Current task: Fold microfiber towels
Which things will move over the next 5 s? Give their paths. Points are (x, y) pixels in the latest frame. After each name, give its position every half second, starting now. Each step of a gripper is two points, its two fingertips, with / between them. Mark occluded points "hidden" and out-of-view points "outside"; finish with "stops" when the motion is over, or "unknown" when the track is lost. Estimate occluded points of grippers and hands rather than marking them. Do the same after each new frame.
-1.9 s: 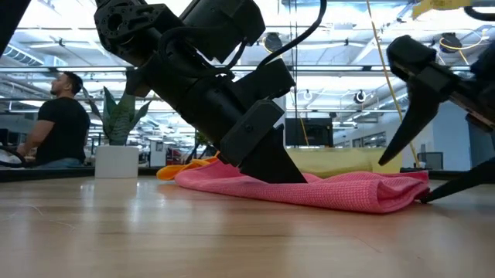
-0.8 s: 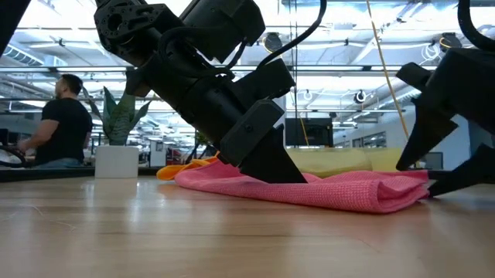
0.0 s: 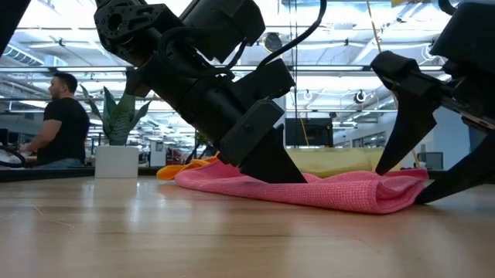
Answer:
pink microfiber towel: (309, 188) (309, 186) (306, 184) (305, 180) (308, 183) (306, 184) (290, 188) (283, 192) (292, 196) (300, 201) (326, 205)
robot's left gripper: (292, 198)/(297, 203) (292, 198)/(297, 203) (291, 198)/(297, 203) (291, 199)/(297, 204) (291, 199)/(297, 204) (291, 203)/(296, 208) (272, 194)/(275, 198) (297, 172)/(301, 173) (342, 183)/(344, 180) (275, 150)/(280, 153) (243, 180)/(249, 185)
robot's right gripper: (428, 240)/(390, 207) (395, 205)/(374, 177) (380, 187)/(368, 162) (387, 184)/(381, 166) (395, 181)/(389, 167) (411, 155)/(404, 145) (489, 213)/(463, 200) (433, 217)/(414, 206) (421, 146)/(405, 141) (376, 229)/(366, 224) (457, 262)/(457, 262)

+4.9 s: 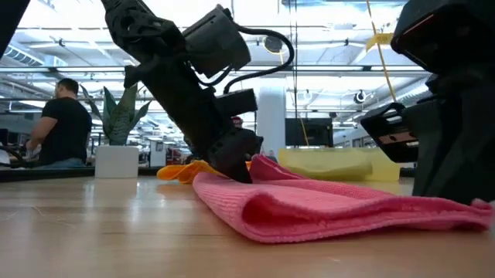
pink microfiber towel: (321, 205) (348, 205) (348, 210) (361, 215) (356, 215) (352, 215) (352, 215) (351, 206) (350, 195) (359, 197) (372, 206)
robot's left gripper: (238, 182)/(244, 187) (275, 162)/(283, 164) (284, 171)/(292, 173) (289, 145)/(298, 145) (294, 176)/(302, 178) (282, 184)/(290, 187) (281, 186)/(289, 189) (284, 181)/(291, 184) (284, 182)/(291, 185) (284, 185)/(292, 188) (285, 186)/(292, 189)
robot's right gripper: (434, 256)/(434, 256) (439, 158)/(438, 158) (437, 196)/(437, 196) outside (410, 238)/(396, 234) (477, 174)/(441, 172) outside/(428, 204) (454, 223)/(403, 180) (440, 204)/(409, 174) (441, 158)/(415, 138) (467, 180)/(429, 156)

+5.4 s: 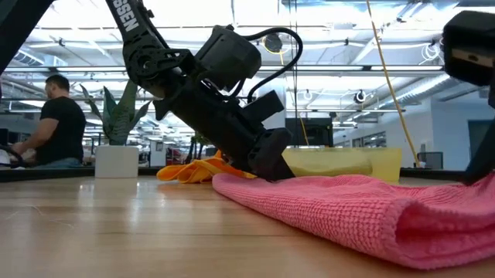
pink microfiber towel: (375, 215) (378, 213) (380, 211) (383, 208) (378, 213) (377, 211) (371, 206) (363, 209) (366, 209) (369, 208) (364, 213)
robot's right gripper: outside/(460, 210) (488, 256)/(441, 214) (452, 160)/(430, 123) (483, 199)/(446, 158) outside/(487, 245) (477, 275)/(444, 247) (442, 239)/(413, 201) (422, 193)/(392, 151) (443, 210)/(407, 168) outside/(447, 243) (395, 193)/(377, 161)

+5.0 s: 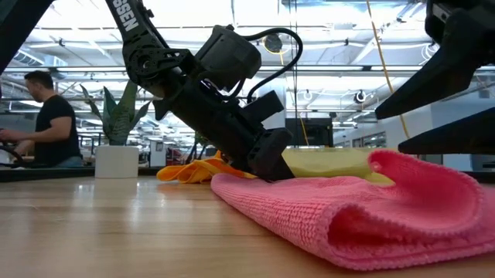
pink microfiber towel: (364, 213) (364, 213) (376, 217) (387, 217) (383, 216) (385, 216) (380, 212) (363, 203) (359, 200) stops
robot's left gripper: (282, 189)/(290, 192) (283, 189)/(290, 192) (282, 189)/(290, 192) (283, 189)/(291, 193) (299, 136)/(307, 136) (266, 169)/(269, 174) (248, 169)/(252, 176) (293, 151)/(298, 154) (283, 182)/(289, 186) (296, 139)/(303, 140) (277, 170)/(282, 173)
robot's right gripper: (395, 193)/(377, 161) (398, 108)/(373, 100) (384, 222)/(383, 222) outside (483, 145)/(483, 145) outside outside (428, 145)/(428, 145) (433, 243)/(433, 243) (457, 102)/(457, 102) (448, 237)/(391, 216)

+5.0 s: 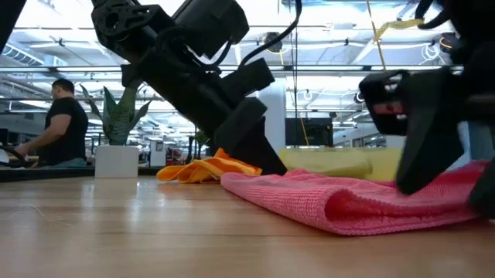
pink microfiber towel: (357, 200) (351, 199) (392, 160) (374, 132) (348, 153) (330, 175) (324, 179) (323, 181) (323, 183) (325, 184) (330, 184)
robot's left gripper: (277, 170)/(282, 173) (267, 156)/(274, 159) (259, 172)/(266, 176) (245, 148)/(251, 154) (230, 159)/(236, 166) (213, 144)/(219, 152) (228, 135)/(235, 141) (236, 131)/(243, 136) (253, 162)/(261, 168) (256, 178)/(263, 185) (259, 177)/(266, 183)
robot's right gripper: (448, 237)/(391, 216) (394, 247)/(386, 242) outside (373, 25)/(371, 27) (293, 113)/(292, 114) (277, 165)/(277, 165) (284, 175)/(284, 175) (277, 170)/(276, 171) (307, 178)/(307, 176) (315, 153)/(314, 153) (344, 190)/(344, 190)

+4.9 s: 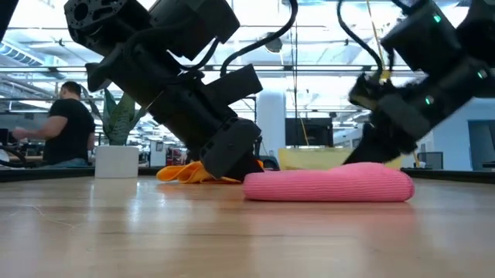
pink microfiber towel: (329, 184) (331, 184) (332, 184) (333, 184) (333, 184) (334, 184) (339, 184) stops
robot's left gripper: (259, 177)/(266, 183) (266, 138)/(274, 141) (267, 167)/(274, 171) (256, 172)/(262, 178) (296, 124)/(303, 122) (298, 176)/(305, 176) (293, 172)/(300, 172) (281, 165)/(288, 167) (270, 174)/(276, 177) (267, 176)/(273, 180) (285, 163)/(291, 166)
robot's right gripper: (336, 184)/(336, 184) (338, 160)/(338, 160) (331, 180)/(331, 180) (340, 194)/(340, 194) (336, 155)/(336, 155) (347, 192)/(347, 192) (367, 185)/(367, 185) (335, 180)/(335, 180) (340, 184)/(340, 184) (353, 130)/(352, 130) (342, 189)/(321, 175)

